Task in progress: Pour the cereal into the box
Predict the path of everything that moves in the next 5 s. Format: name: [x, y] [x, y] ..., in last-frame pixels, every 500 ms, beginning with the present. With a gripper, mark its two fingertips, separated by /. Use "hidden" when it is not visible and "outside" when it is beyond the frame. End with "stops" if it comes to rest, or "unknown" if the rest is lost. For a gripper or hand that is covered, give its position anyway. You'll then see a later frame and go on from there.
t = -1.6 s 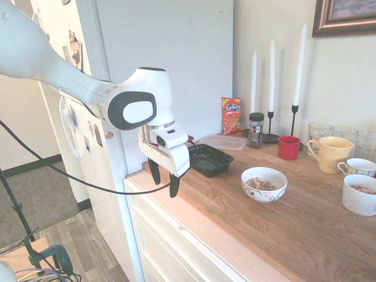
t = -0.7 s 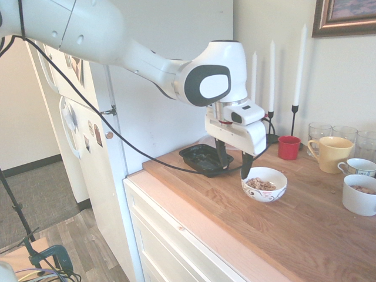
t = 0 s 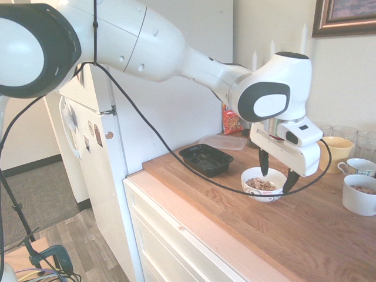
white patterned bowl: [264, 184] [264, 184] [264, 184] [264, 184] [264, 184] [263, 183] [264, 182] [272, 171] [262, 148] [227, 141] [220, 141]
cereal pieces: [261, 186] [261, 186] [261, 186] [261, 186] [261, 185] [260, 185] [262, 183] [270, 179] hidden hidden hidden
robot gripper: [265, 176]/[284, 193] [266, 183]/[284, 202] [267, 190]/[284, 211] [268, 191]/[280, 208] [270, 193]/[276, 205] [271, 193]/[275, 203] [273, 190]/[277, 200] [283, 177]/[287, 186] [275, 150]/[280, 158] [234, 138]/[241, 146] [226, 134]/[234, 140]

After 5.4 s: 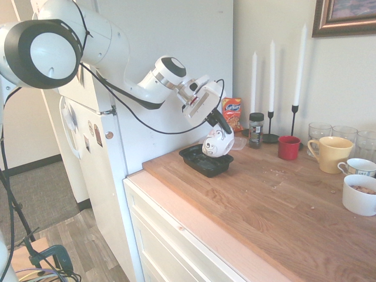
white patterned bowl: [218, 141] [223, 145] [222, 143] [221, 142] [220, 140] [217, 139] [220, 131] [234, 126] [247, 148] [260, 167] [266, 177]
cereal pieces: hidden [217, 157] [214, 159] [212, 162] stops
robot gripper: [222, 132]/[230, 134] [224, 135]/[233, 135] [221, 132]/[230, 131] [218, 130]/[227, 128] [215, 127]/[224, 124] [211, 125]/[220, 122] [219, 118]/[228, 117] [240, 120]/[249, 124] [261, 149]/[266, 158] [271, 173]/[274, 183] [275, 185]/[279, 195]

